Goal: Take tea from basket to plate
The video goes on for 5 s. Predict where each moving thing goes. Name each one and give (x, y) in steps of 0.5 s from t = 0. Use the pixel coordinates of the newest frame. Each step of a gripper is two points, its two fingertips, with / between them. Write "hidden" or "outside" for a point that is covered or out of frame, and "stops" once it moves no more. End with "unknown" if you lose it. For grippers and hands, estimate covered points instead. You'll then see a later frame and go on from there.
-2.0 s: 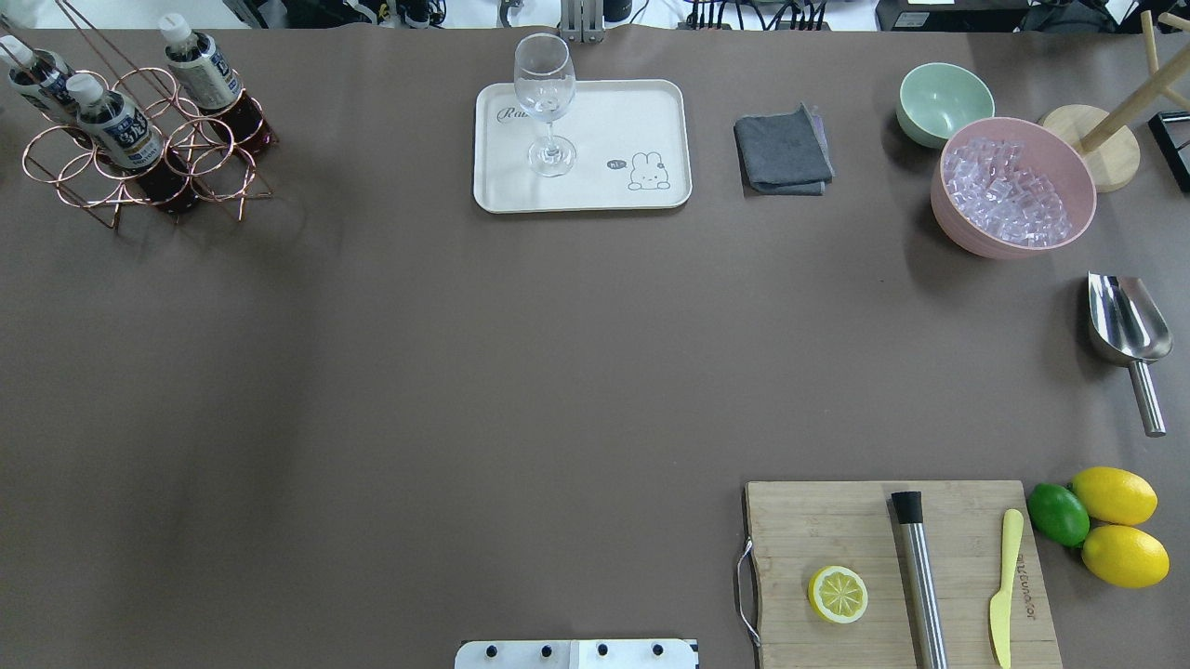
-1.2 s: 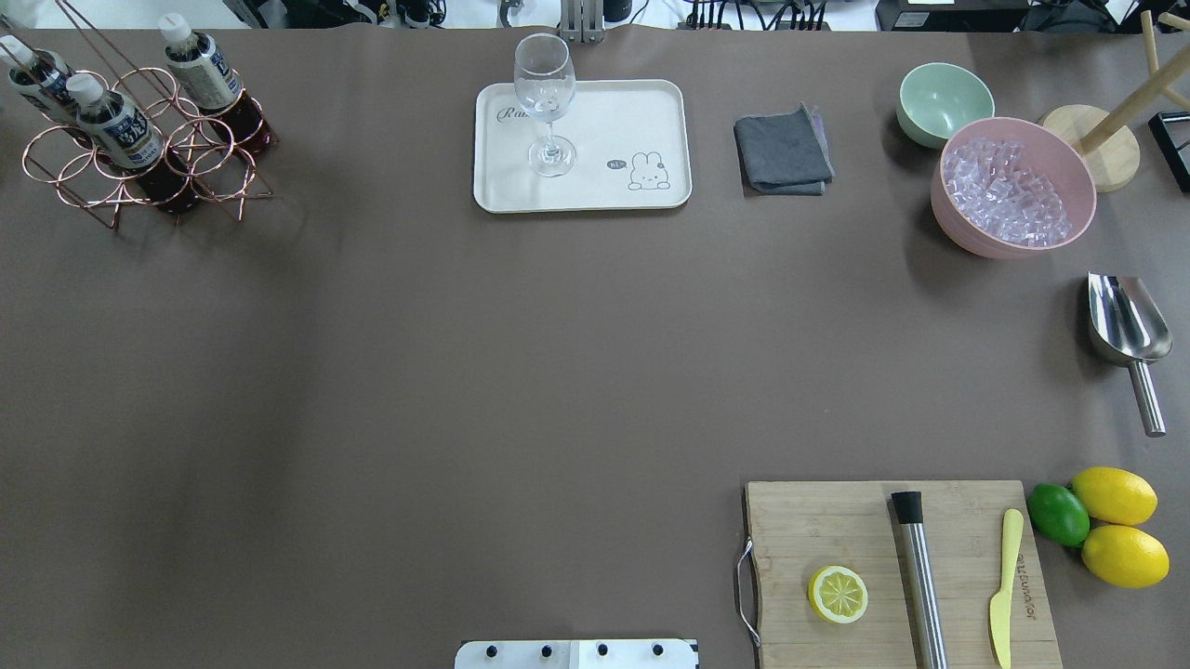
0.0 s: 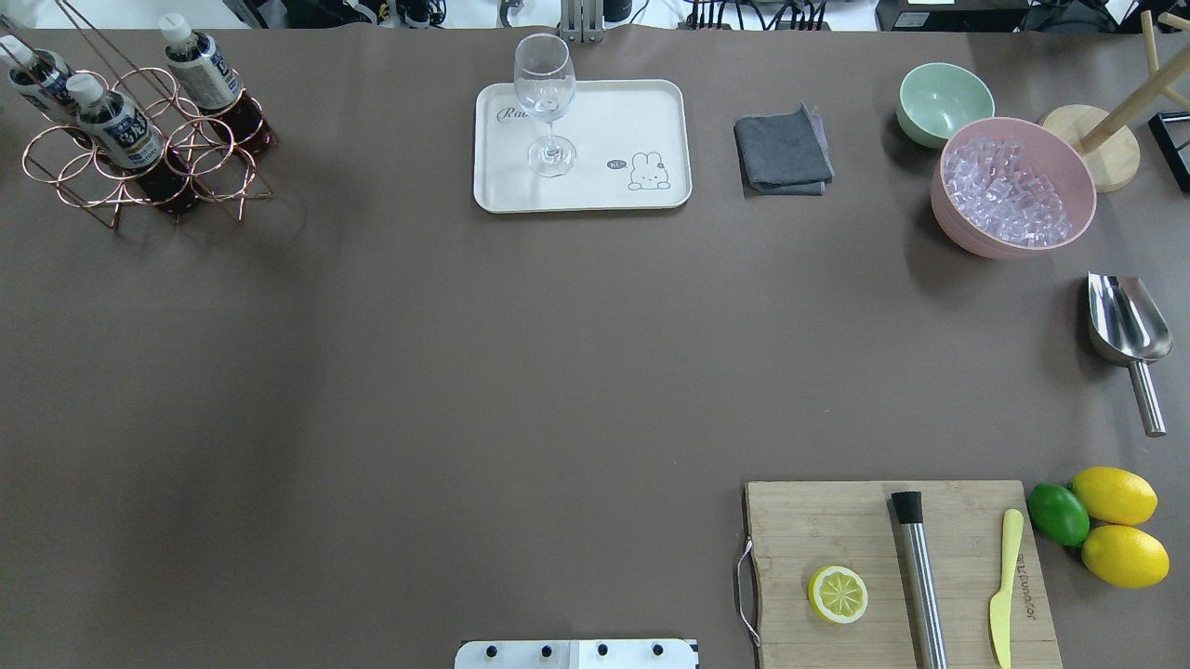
copper wire basket: (139, 134) (139, 134) (139, 134) (139, 134) (139, 134) (139, 134) (139, 134) (139, 134) (134, 124) (125, 108) (123, 157)
tea bottle with white cap: (219, 91) (219, 91) (219, 91) (219, 91) (219, 91) (219, 91) (219, 91) (219, 91) (213, 78) (202, 57) (202, 91)
tea bottle with white cap: (136, 147) (136, 147) (136, 147) (136, 147) (136, 147) (136, 147) (136, 147) (136, 147) (126, 138) (110, 123) (101, 163)
tea bottle with white cap: (61, 100) (61, 100) (61, 100) (61, 100) (61, 100) (61, 100) (61, 100) (61, 100) (51, 84) (34, 57) (23, 108)
robot's left gripper: outside outside outside outside outside (3, 22)/(9, 86) (30, 23)/(33, 87) (51, 38)/(51, 83) (46, 37)/(46, 53) outside/(3, 16) outside

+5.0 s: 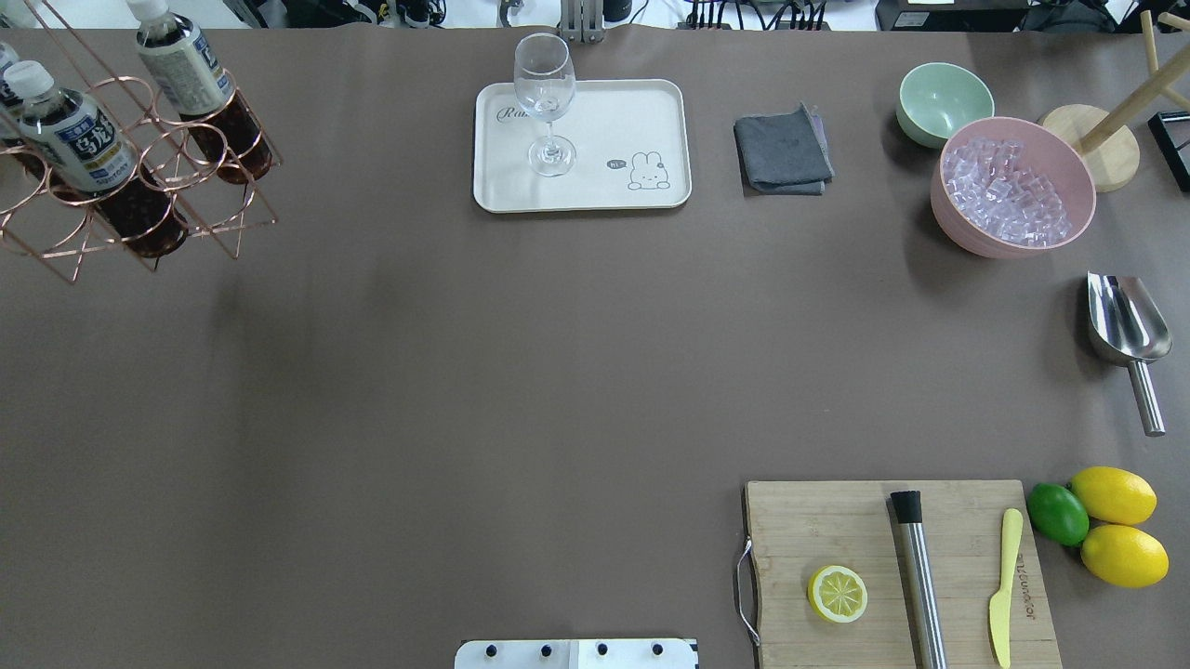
copper wire basket: (123, 160) (168, 188) (281, 309) (395, 300) (391, 328) (507, 343) (532, 346) (542, 352) (532, 364) stops
tea bottle with white cap: (203, 93) (261, 130) (380, 258) (474, 232) (480, 265) (582, 286) (605, 284) (612, 291) (599, 310) stops
tea bottle with white cap: (100, 165) (158, 209) (280, 331) (396, 324) (395, 350) (511, 375) (536, 374) (547, 378) (537, 388) stops
tea bottle with white cap: (22, 112) (66, 127) (195, 256) (301, 259) (302, 282) (423, 319) (445, 315) (451, 320) (437, 340) stops
robot's left gripper: outside (60, 90)/(59, 112) (215, 182)/(213, 202) (308, 213)/(307, 234) (408, 248)/(409, 269) (480, 278)/(483, 298) (515, 269)/(518, 288) (527, 273)/(530, 292) stops
robot's right gripper: outside outside outside outside (948, 218)/(1034, 244) (818, 255)/(899, 282) (738, 238)/(816, 274) (660, 225)/(736, 263) (634, 218)/(708, 257) (609, 241)/(680, 276) (581, 283)/(649, 312)

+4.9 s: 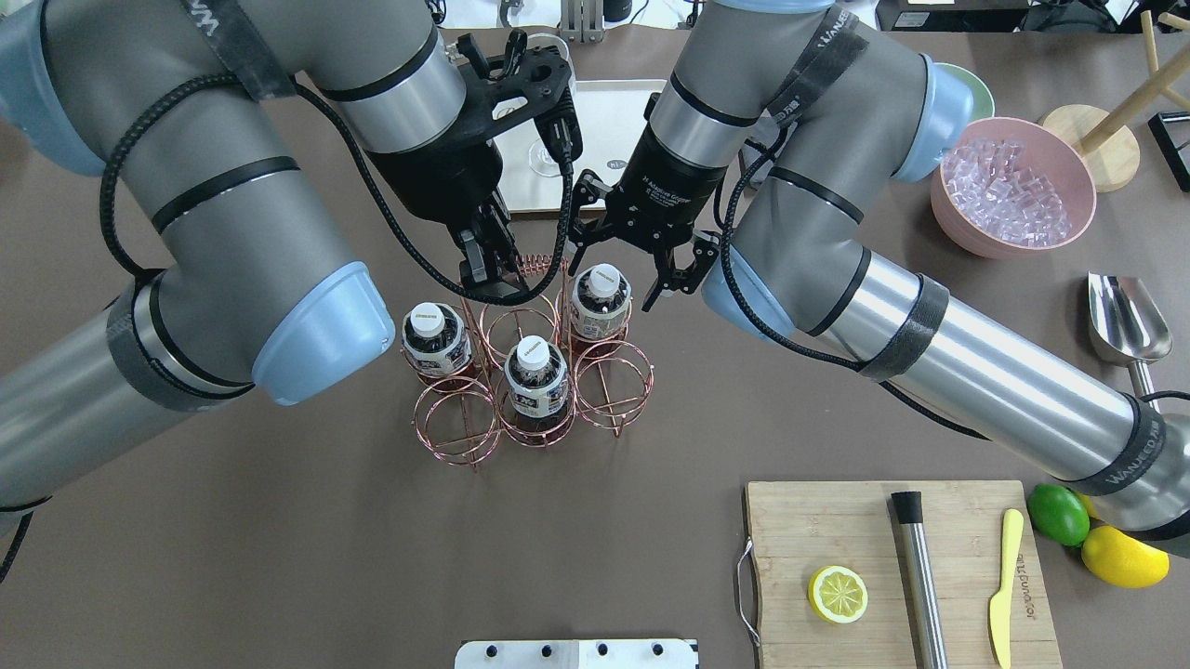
copper wire basket: (532, 364) (532, 363) (532, 357) (532, 355) (561, 346) (538, 322) (469, 318) (376, 303) (266, 268) (172, 217) (124, 163)
tea bottle with white cap: (599, 310) (599, 311) (604, 305) (615, 257) (638, 168) (643, 123) (651, 100) (660, 88) (654, 94) (649, 100) (645, 102)
tea bottle with white cap: (537, 388) (537, 388) (536, 384) (537, 381) (565, 372) (537, 350) (468, 347) (375, 331) (263, 292) (157, 241) (101, 186)
tea bottle with white cap: (437, 346) (437, 342) (439, 325) (439, 322) (472, 326) (442, 309) (367, 308) (267, 292) (149, 252) (57, 199) (17, 140)
robot's left gripper: (534, 279)/(537, 298) (534, 280)/(537, 298) (533, 279)/(536, 298) (533, 279)/(536, 298) (530, 274)/(533, 293) (504, 239)/(507, 259) (396, 247)/(398, 268) (287, 228)/(288, 248) (136, 185)/(136, 205) (1, 110)/(1, 130) outside
robot's right gripper: (583, 276)/(653, 307) (592, 299)/(631, 316) (601, 289)/(629, 301) (639, 185)/(668, 204) (651, 115)/(680, 136) (646, 101)/(673, 117) (657, 69)/(684, 79) (675, 59)/(701, 64) (661, 72)/(687, 74) (658, 82)/(684, 82) (658, 86)/(684, 86)

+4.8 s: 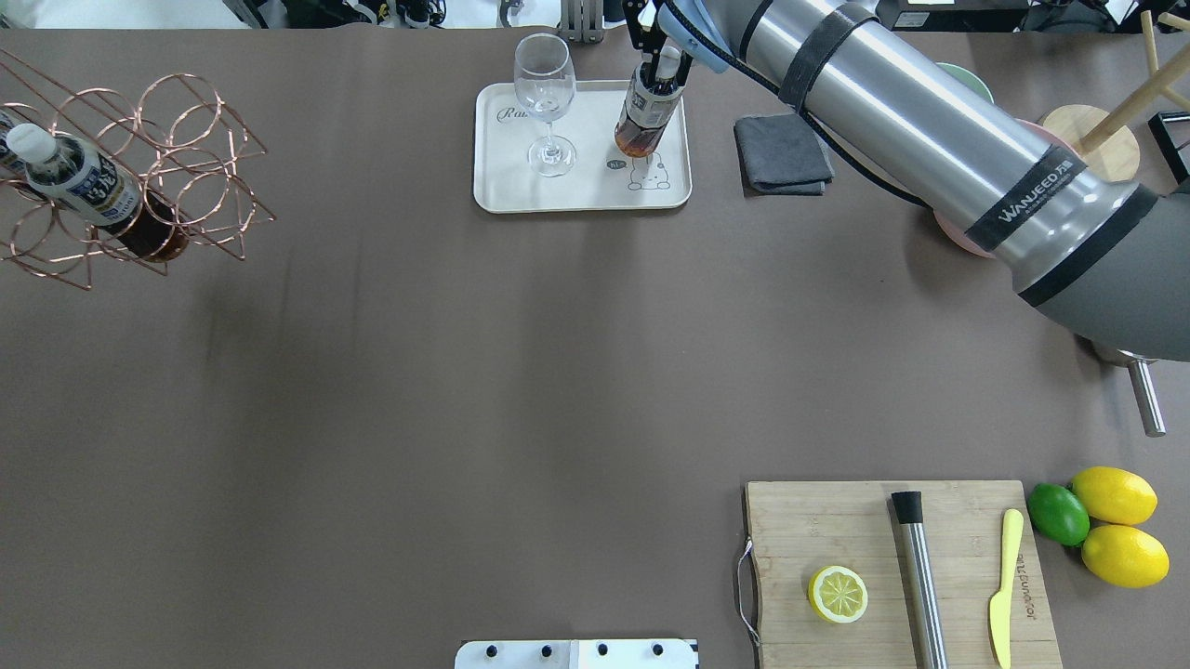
copper wire basket: (126, 171) (122, 154) (120, 143) (126, 160) (126, 141) (138, 153) (141, 152) (147, 160) stops
tea bottle with white cap: (100, 195) (101, 176) (103, 162) (106, 172) (109, 153) (118, 165) (125, 164) (134, 175) stops
tea bottle with white cap: (15, 152) (19, 126) (23, 106) (30, 116) (37, 94) (55, 101) (52, 103) (58, 109) stops
robot's left gripper: outside outside outside (11, 51)/(11, 69) (17, 42)/(17, 60) (31, 38)/(30, 56) (30, 35)/(31, 66) (23, 30)/(34, 96) outside outside outside
robot's right gripper: (658, 84)/(685, 85) (658, 87)/(684, 87) (651, 86)/(690, 86) (647, 79)/(692, 78) (720, 59)/(780, 57) (966, 124)/(1051, 116) outside outside outside outside outside

